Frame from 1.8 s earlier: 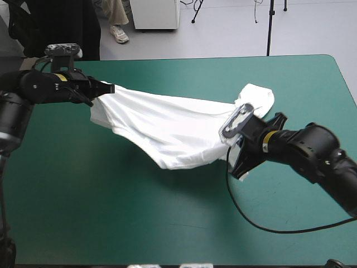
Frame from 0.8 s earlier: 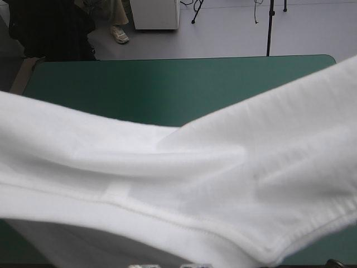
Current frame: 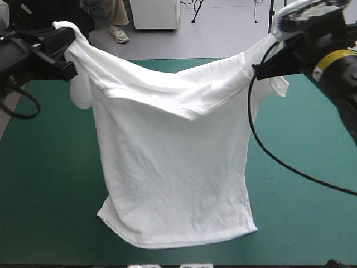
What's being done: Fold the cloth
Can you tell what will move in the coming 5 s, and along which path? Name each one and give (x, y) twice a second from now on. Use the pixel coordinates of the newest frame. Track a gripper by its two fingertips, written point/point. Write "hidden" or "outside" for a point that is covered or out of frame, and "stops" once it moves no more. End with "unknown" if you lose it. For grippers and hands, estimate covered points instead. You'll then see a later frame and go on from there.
white T-shirt: (173, 143) (178, 145) (183, 146) (186, 148) stops
left gripper: (70, 30)/(74, 35) (96, 48)/(98, 52) (122, 66)/(122, 69) (136, 77)/(134, 83) (131, 75)/(126, 90) (104, 92)/(98, 109) (94, 141)/(90, 160) (110, 160)/(108, 175) (116, 171)/(116, 184) (109, 180)/(108, 185) (108, 182)/(106, 185)
right gripper: (281, 33)/(279, 37) (268, 55)/(267, 58) (255, 77)/(255, 79) (247, 87)/(249, 93) (249, 77)/(254, 92) (269, 65)/(277, 83) (264, 105)/(268, 127) (261, 130)/(269, 149) (259, 151)/(267, 170) (256, 174)/(264, 193) (247, 181)/(253, 198)

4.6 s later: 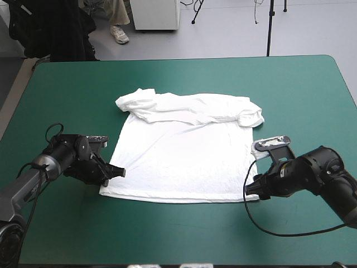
white T-shirt: (186, 149) (186, 149) (186, 149) (183, 141) (176, 125) (165, 119) (166, 102) (174, 99) (180, 91) (181, 66) (195, 56)
left gripper: (107, 182)/(105, 185) (108, 182)/(106, 185) (108, 182)/(107, 185) (109, 163)/(107, 166) (109, 121)/(108, 124) (65, 47)/(69, 53) (15, 2)/(21, 11) outside outside outside (124, 22)/(123, 26)
right gripper: (255, 179)/(264, 198) (246, 181)/(251, 198) (251, 193)/(253, 195) (248, 170)/(249, 173) (244, 119)/(246, 123) (268, 60)/(268, 66) (327, 0)/(329, 0) outside outside outside (271, 14)/(272, 17)

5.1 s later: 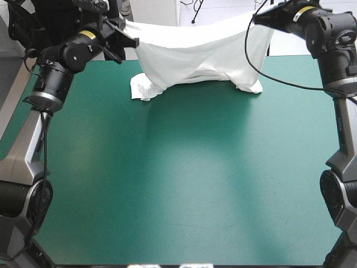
white T-shirt: (199, 54) (195, 99) (195, 129) (195, 147) (194, 164) stops
left gripper: (124, 22)/(123, 26) (126, 110)/(125, 113) (121, 175)/(120, 177) (114, 208)/(112, 210) (108, 229)/(106, 232) (111, 193)/(108, 200) (113, 157)/(109, 169) (130, 128)/(127, 143) (138, 134)/(137, 146) (137, 140)/(135, 149) (134, 145)/(132, 148)
right gripper: (271, 14)/(272, 17) (254, 114)/(255, 116) (259, 179)/(261, 181) (270, 210)/(272, 212) (274, 232)/(276, 234) (276, 200)/(279, 210) (277, 168)/(282, 185) (274, 136)/(279, 156) (265, 126)/(270, 144) (257, 125)/(263, 142) (250, 130)/(255, 144)

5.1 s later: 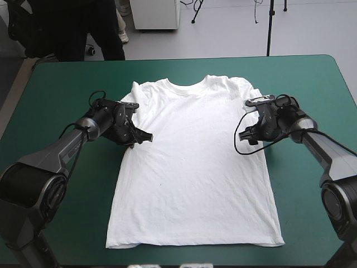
white T-shirt: (194, 165) (194, 165) (193, 163) (190, 147) (185, 117) (189, 117) (190, 111) (192, 70) (194, 91) (197, 118) (193, 137)
left gripper: (133, 146)/(132, 147) (133, 146)/(132, 147) (131, 136)/(130, 138) (123, 105)/(122, 108) (102, 75)/(101, 79) (96, 71)/(96, 76) (109, 54)/(109, 59) (127, 22)/(127, 26) (132, 68)/(131, 72) (135, 123)/(133, 125) (124, 167)/(121, 169)
right gripper: (248, 131)/(253, 145) (253, 137)/(255, 141) (253, 136)/(255, 139) (261, 101)/(262, 103) (268, 67)/(269, 71) (277, 59)/(277, 64) (268, 47)/(269, 51) (259, 27)/(260, 30) (257, 71)/(258, 74) (255, 123)/(258, 124) (261, 167)/(263, 169)

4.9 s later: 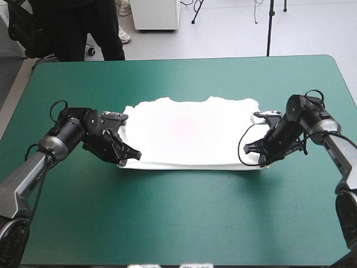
white T-shirt: (193, 135) (192, 153) (191, 154) (191, 154) (190, 155) (190, 155) (188, 155) stops
left gripper: (124, 164)/(122, 165) (122, 189)/(120, 190) (119, 164)/(115, 172) (115, 137)/(110, 152) (111, 111)/(105, 132) (110, 110)/(104, 132) (110, 110)/(104, 132) (110, 109)/(104, 131) (107, 108)/(102, 129) (105, 106)/(100, 127) (110, 124)/(107, 141)
right gripper: (261, 165)/(263, 166) (263, 184)/(265, 186) (263, 168)/(265, 173) (263, 151)/(265, 160) (262, 134)/(265, 147) (262, 145)/(263, 148) (246, 144)/(248, 146) (236, 138)/(240, 142) (238, 127)/(243, 135) (239, 115)/(247, 128) (255, 104)/(263, 122)

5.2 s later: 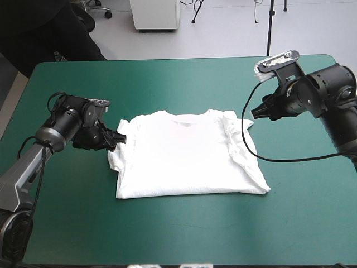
left gripper: (114, 136)/(112, 151) (117, 141)/(114, 151) (119, 145)/(117, 150) (127, 147)/(125, 152) (139, 146)/(138, 155) (150, 145)/(150, 158) (149, 146)/(147, 162) (138, 148)/(133, 167) (129, 163)/(123, 183) (132, 179)/(127, 197) (137, 180)/(133, 197)
right gripper: (264, 100)/(273, 119) (263, 102)/(272, 121) (263, 103)/(272, 122) (263, 104)/(272, 123) (263, 104)/(272, 123) (263, 104)/(272, 123) (266, 109)/(275, 128) (273, 116)/(281, 137) (279, 137)/(287, 159) (282, 154)/(291, 176) (282, 155)/(291, 178)

